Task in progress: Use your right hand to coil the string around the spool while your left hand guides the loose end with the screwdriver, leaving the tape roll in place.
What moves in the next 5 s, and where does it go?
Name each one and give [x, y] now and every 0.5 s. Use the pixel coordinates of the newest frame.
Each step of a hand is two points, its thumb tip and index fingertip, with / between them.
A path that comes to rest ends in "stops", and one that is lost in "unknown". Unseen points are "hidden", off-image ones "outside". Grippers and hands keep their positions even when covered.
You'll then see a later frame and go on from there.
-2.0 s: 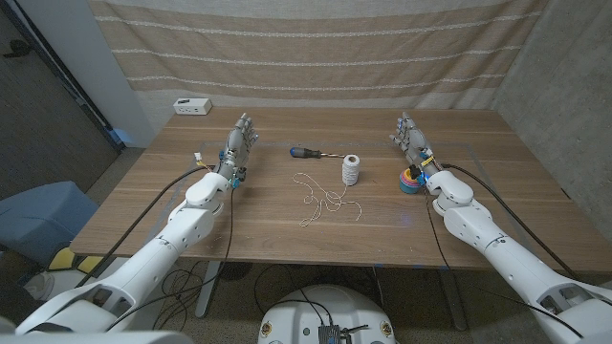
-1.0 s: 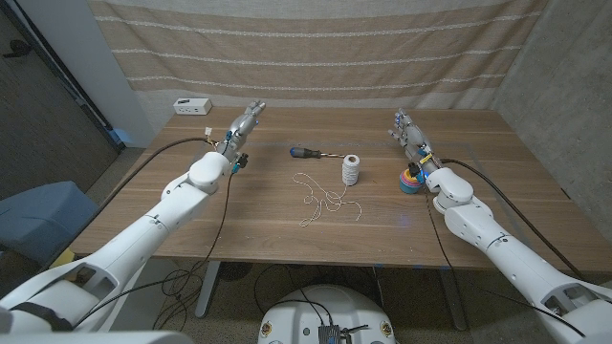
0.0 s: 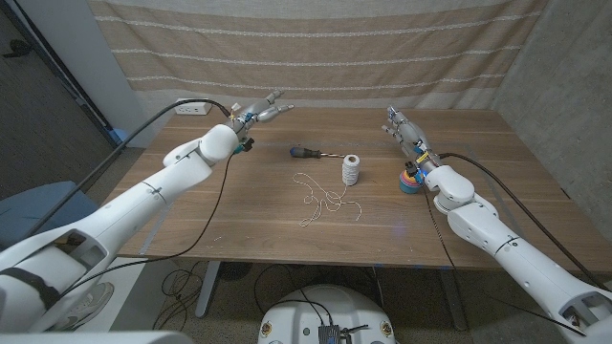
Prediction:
left robot hand: [294, 106]/[283, 92] [301, 114]/[291, 96] [307, 122]/[300, 100] [309, 131]/[306, 104] [309, 139]/[309, 112] [308, 146]/[311, 121] [308, 153]/[311, 129] [307, 158]/[310, 135] [307, 163]/[309, 141] [305, 164]/[309, 144] [302, 161]/[308, 145]
right robot hand: [382, 127]/[390, 107] [379, 125]/[386, 106] [375, 124]/[383, 105] [373, 124]/[379, 105] stops

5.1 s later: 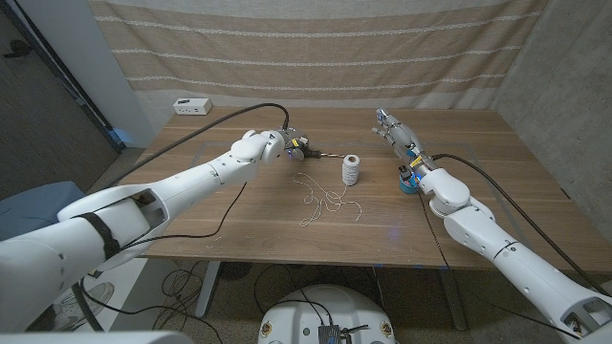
black and blue screwdriver: [315, 154] [315, 153] [316, 153] [315, 142] [313, 136] [310, 134] stops
left robot hand: [301, 161]/[308, 145] [300, 158]/[308, 146] [299, 156]/[308, 146] [298, 147]/[308, 137] [295, 142]/[304, 131] [293, 141]/[301, 129] [290, 140]/[298, 128] stops
right robot hand: [372, 129]/[379, 110] [373, 129]/[378, 111] [374, 130]/[377, 113] [367, 137]/[365, 125] [351, 140]/[359, 133] [343, 149]/[350, 138] [337, 159]/[340, 141] [336, 166]/[330, 144] [340, 170]/[330, 149] [345, 173]/[337, 156] [350, 177]/[343, 162]

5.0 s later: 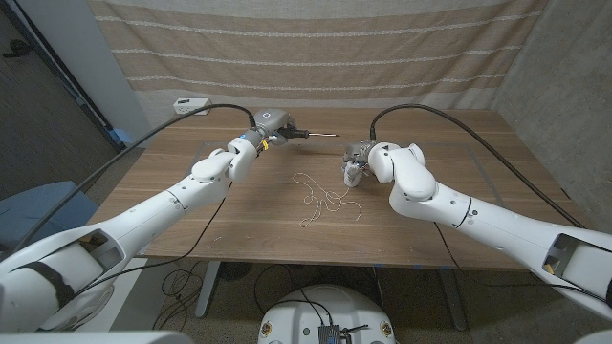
black and blue screwdriver: [306, 135] [306, 135] [306, 134] [307, 134] [311, 134] [314, 135] [315, 134] [315, 134] [315, 134] [313, 123] [311, 110]
white spool of string: [352, 172] [345, 165] [339, 148] [334, 125] [326, 109] [317, 93] [327, 89] [341, 88] [356, 86] [365, 99] [373, 116]
loose white string: [325, 199] [325, 198] [323, 196] [322, 191] [320, 187] [319, 184] [319, 182] [320, 179] [320, 177] [321, 175] [321, 172]
left robot hand: [287, 141]/[295, 129] [287, 142]/[295, 130] [287, 141]/[295, 130] [288, 141]/[296, 129] [292, 141]/[300, 130] [295, 141]/[303, 130] [295, 141]/[303, 129] [295, 141]/[302, 128] [295, 141]/[301, 127] [292, 133]/[297, 118] [290, 123]/[292, 108]
right robot hand: [350, 177]/[343, 162] [345, 170]/[336, 157] [339, 156]/[328, 142] [333, 136]/[323, 120] [325, 120]/[315, 103] [316, 104]/[308, 87] [325, 99]/[317, 83] [338, 97]/[331, 81] [350, 94]/[345, 80] [360, 108]/[355, 93] [369, 125]/[365, 110]

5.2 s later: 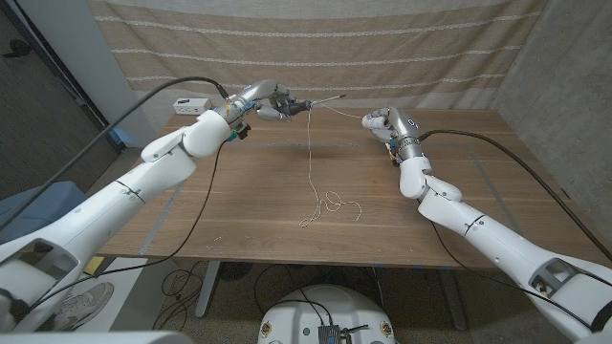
black and blue screwdriver: [310, 104] [307, 100] [304, 95] [303, 94] [306, 98] [311, 106] [317, 115] [324, 126] [328, 131] [327, 125] [325, 116]
white spool of string: [377, 122] [374, 133] [365, 145] [356, 151] [351, 144] [344, 128] [336, 112] [348, 81] [363, 66] [381, 76] [389, 99]
left robot hand: [289, 118]/[290, 103] [286, 113]/[287, 97] [283, 106]/[287, 91] [282, 106]/[288, 91] [284, 108]/[291, 94] [290, 115]/[298, 101] [297, 123]/[306, 109] [303, 133]/[311, 119] [305, 138]/[313, 123] [304, 133]/[310, 118] [300, 125]/[305, 109]
right robot hand: [373, 132]/[368, 117] [371, 141]/[365, 127] [366, 153]/[360, 137] [361, 157]/[350, 142] [354, 149]/[346, 133] [347, 134]/[340, 116] [340, 118]/[333, 98] [350, 89]/[349, 67] [362, 74]/[365, 53] [378, 82]/[382, 64] [390, 106]/[390, 89]

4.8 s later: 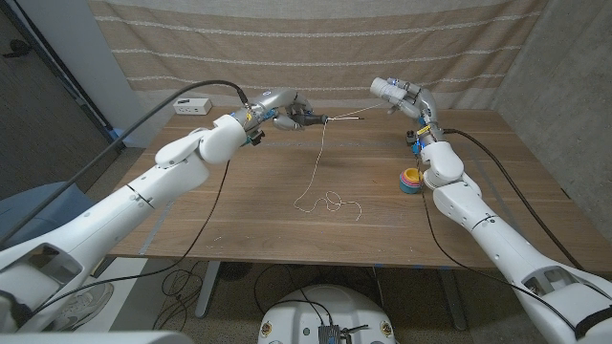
black and blue screwdriver: [326, 119] [323, 110] [320, 100] [316, 97] [313, 96] [318, 105] [324, 113] [330, 121] [335, 126] [335, 122] [330, 112]
white spool of string: [387, 92] [392, 110] [381, 132] [378, 147] [374, 155] [362, 137] [350, 120] [351, 96] [364, 76] [389, 81] [405, 103]
loose white string: [327, 169] [333, 163] [331, 161] [332, 159] [333, 159] [333, 162] [333, 165] [334, 166] [336, 166] [339, 162] [340, 156]
left robot hand: [302, 128]/[307, 113] [297, 119]/[302, 103] [295, 111]/[301, 95] [292, 106]/[298, 91] [290, 104]/[297, 90] [297, 112]/[304, 98] [303, 119]/[312, 106] [310, 126]/[317, 113] [314, 131]/[321, 117] [312, 129]/[317, 115] [305, 119]/[310, 104]
right robot hand: [389, 98]/[389, 80] [391, 118]/[390, 101] [383, 138]/[377, 122] [380, 151]/[374, 137] [375, 159]/[370, 144] [366, 142]/[359, 125] [357, 125]/[348, 106] [357, 102]/[351, 82] [366, 81]/[366, 63] [387, 87]/[394, 70] [404, 108]/[409, 93]

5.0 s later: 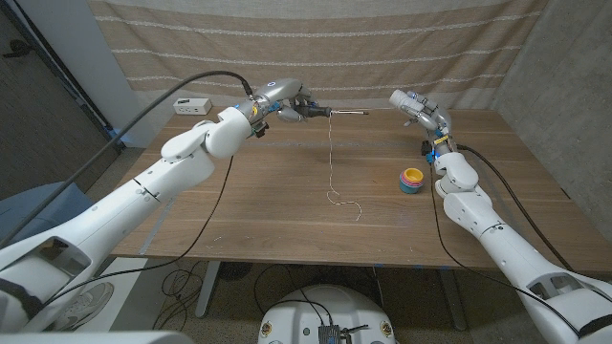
black and blue screwdriver: [330, 112] [325, 102] [319, 92] [316, 91] [319, 97] [325, 106] [330, 114] [332, 118] [333, 120] [334, 115] [334, 107]
white spool of string: [405, 103] [401, 121] [396, 140] [387, 144] [373, 142] [359, 130] [358, 104] [365, 83] [375, 71] [383, 76] [391, 93]
left robot hand: [305, 119]/[310, 104] [300, 111]/[305, 96] [295, 102]/[299, 87] [292, 101]/[298, 86] [294, 105]/[302, 91] [301, 112]/[310, 100] [307, 120]/[317, 107] [309, 123]/[318, 111] [310, 125]/[318, 112] [311, 122]/[316, 108] [311, 116]/[314, 100]
right robot hand: [404, 108]/[409, 93] [399, 126]/[402, 111] [394, 143]/[394, 130] [387, 148]/[383, 133] [375, 147]/[368, 130] [362, 137]/[354, 118] [361, 111]/[356, 91] [367, 90]/[365, 70] [374, 77]/[377, 58] [381, 81]/[386, 64] [388, 97]/[394, 81]

